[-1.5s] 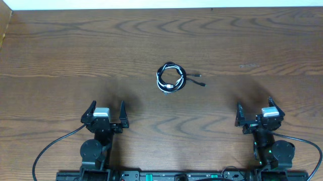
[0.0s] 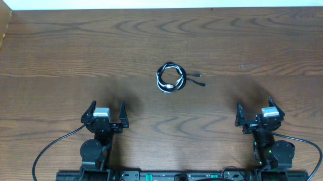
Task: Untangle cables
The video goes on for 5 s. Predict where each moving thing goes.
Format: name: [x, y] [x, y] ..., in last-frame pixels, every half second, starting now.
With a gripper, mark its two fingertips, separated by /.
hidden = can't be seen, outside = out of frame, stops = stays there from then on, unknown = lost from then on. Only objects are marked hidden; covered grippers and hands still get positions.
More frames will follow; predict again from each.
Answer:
black cable: [174, 77] [174, 77] [174, 77] [174, 77] [174, 77] [174, 77] [174, 77] [174, 77] [174, 77] [176, 79] [178, 84]
white cable: [170, 79] [170, 79] [170, 79] [170, 79] [170, 79] [170, 79] [170, 79] [170, 79] [170, 79] [173, 80] [175, 84]
robot's left gripper: [96, 100]/[123, 103] [96, 100]/[123, 103] [99, 100]/[125, 104] [112, 97]/[136, 107] [121, 81]/[144, 90] [142, 68]/[164, 75] [151, 62]/[170, 65] [157, 75]/[171, 72] [160, 85]/[170, 81] [167, 85]/[168, 84] [171, 77]/[172, 77]
robot's right gripper: [238, 102]/[266, 99] [238, 102]/[266, 99] [237, 103]/[265, 99] [231, 106]/[257, 99] [235, 103]/[263, 95] [234, 83]/[261, 78] [228, 77]/[252, 72] [227, 77]/[250, 73] [227, 81]/[251, 78] [227, 81]/[250, 78] [221, 76]/[242, 75]

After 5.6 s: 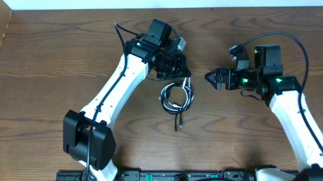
black cable: [177, 101] [177, 95] [175, 93] [175, 93] [175, 93] [175, 93] [175, 93] [177, 98] [180, 100] [177, 98] [176, 95]
white cable: [177, 97] [176, 92] [173, 90] [173, 90] [173, 90] [173, 90] [173, 90] [176, 95] [180, 96] [175, 94] [174, 91]
robot's left gripper: [191, 76]/[192, 76] [181, 71]/[181, 71] [170, 65]/[186, 66] [165, 76]/[176, 76] [166, 89]/[172, 89] [169, 89]/[174, 90] [168, 88]/[168, 88] [184, 75]/[185, 75] [190, 79]/[191, 79] [180, 72]/[181, 71] [180, 71]/[180, 71]
robot's right gripper: [205, 76]/[223, 75] [204, 80]/[220, 82] [206, 82]/[224, 84] [207, 82]/[225, 85] [207, 83]/[225, 85] [207, 83]/[225, 85] [206, 82]/[226, 85] [201, 80]/[220, 81] [194, 85]/[211, 81] [183, 93]/[191, 84] [180, 88]/[182, 84]

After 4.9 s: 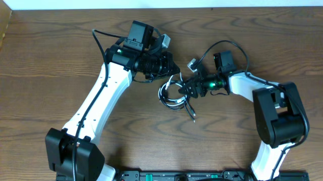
black cable: [175, 97] [182, 85] [193, 83] [193, 83] [193, 83] [194, 83] [195, 86] [195, 89] [189, 93] [194, 86] [199, 80]
white cable: [173, 93] [179, 82] [189, 80] [190, 80] [190, 80] [191, 81] [195, 84] [195, 86] [187, 91] [194, 84] [200, 78]
robot's left gripper: [180, 71]/[180, 71] [167, 69]/[173, 67] [165, 70]/[172, 69] [182, 79]/[188, 78] [185, 78]/[191, 78] [185, 80]/[189, 80] [187, 79]/[188, 79] [188, 74]/[189, 74] [165, 67]/[166, 67] [156, 71]/[166, 71] [156, 73]/[166, 72]
robot's right gripper: [179, 90]/[184, 84] [188, 80]/[188, 80] [199, 80]/[199, 80] [199, 80]/[199, 80] [199, 80]/[199, 80] [199, 80]/[199, 80] [207, 85]/[207, 85] [209, 85]/[209, 85] [191, 88]/[191, 88] [191, 77]/[191, 77] [206, 74]/[206, 74]

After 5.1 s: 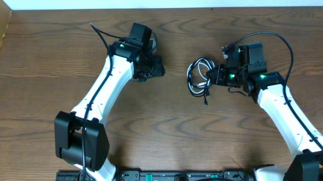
black cable: [200, 79] [200, 79] [200, 79] [200, 79] [200, 79] [200, 79] [200, 80] [195, 80] [192, 79] [203, 78] [196, 73]
white cable: [201, 77] [200, 77] [200, 77] [200, 77] [200, 77] [200, 77] [200, 79] [195, 79] [192, 78] [203, 76] [195, 72]
robot's left gripper: [156, 73]/[167, 71] [184, 72]/[192, 70] [192, 76]/[200, 73] [194, 73]/[201, 71] [195, 74]/[203, 71] [189, 79]/[197, 77] [193, 78]/[194, 78] [190, 66]/[191, 66] [191, 60]/[191, 60] [178, 73]/[181, 72] [173, 71]/[174, 71]
robot's right gripper: [208, 74]/[208, 74] [207, 75]/[207, 75] [207, 75]/[207, 75] [207, 75]/[207, 75] [207, 75]/[207, 75] [207, 75]/[207, 75] [209, 78]/[209, 78] [204, 78]/[204, 78] [203, 79]/[203, 79] [209, 75]/[209, 75] [207, 68]/[207, 68]

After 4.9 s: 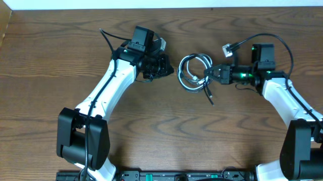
black cable: [196, 74] [197, 67] [198, 64] [198, 68] [200, 70] [202, 74] [199, 82] [197, 84] [193, 87] stops
white cable: [194, 73] [195, 65] [196, 62] [195, 66] [197, 69] [200, 72] [199, 81] [196, 84] [192, 86] stops
robot's left gripper: [173, 71]/[174, 71] [176, 71]/[176, 71] [183, 68]/[183, 68] [188, 62]/[189, 62] [199, 59]/[199, 59] [175, 70]/[176, 70] [181, 68]/[181, 68] [191, 78]/[192, 78] [188, 78]/[189, 78] [189, 81]/[193, 81] [181, 88]/[187, 87]
robot's right gripper: [205, 70]/[205, 70] [208, 60]/[208, 60] [207, 60]/[207, 60] [197, 65]/[197, 65] [200, 69]/[200, 69] [208, 78]/[208, 78] [208, 83]/[208, 83] [207, 85]/[207, 85] [201, 87]/[201, 87] [201, 87]/[201, 87] [198, 88]/[198, 88]

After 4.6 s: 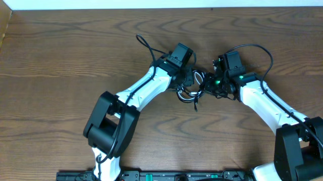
black cable: [192, 87] [190, 87] [188, 88] [188, 89] [190, 91] [191, 93] [189, 91] [189, 89] [187, 90] stops
white cable: [191, 86] [190, 87] [188, 87] [189, 88] [191, 91] [191, 92] [189, 90] [187, 88] [186, 88] [184, 91] [187, 91]
robot's left gripper: [188, 83]/[192, 82] [180, 89]/[186, 88] [172, 90]/[179, 89] [180, 88]/[184, 88] [181, 91]/[181, 91] [187, 85]/[188, 85] [185, 80]/[185, 80] [186, 81]/[186, 81] [184, 81]/[185, 81] [184, 81]/[185, 81] [181, 84]/[182, 84]
robot's right gripper: [201, 87]/[201, 87] [198, 88]/[198, 88] [198, 87]/[198, 87] [200, 86]/[200, 86] [196, 87]/[204, 89] [191, 79]/[203, 81] [191, 78]/[196, 80] [183, 77]/[188, 78] [179, 75]/[184, 77] [174, 79]/[177, 80] [178, 85]/[178, 85]

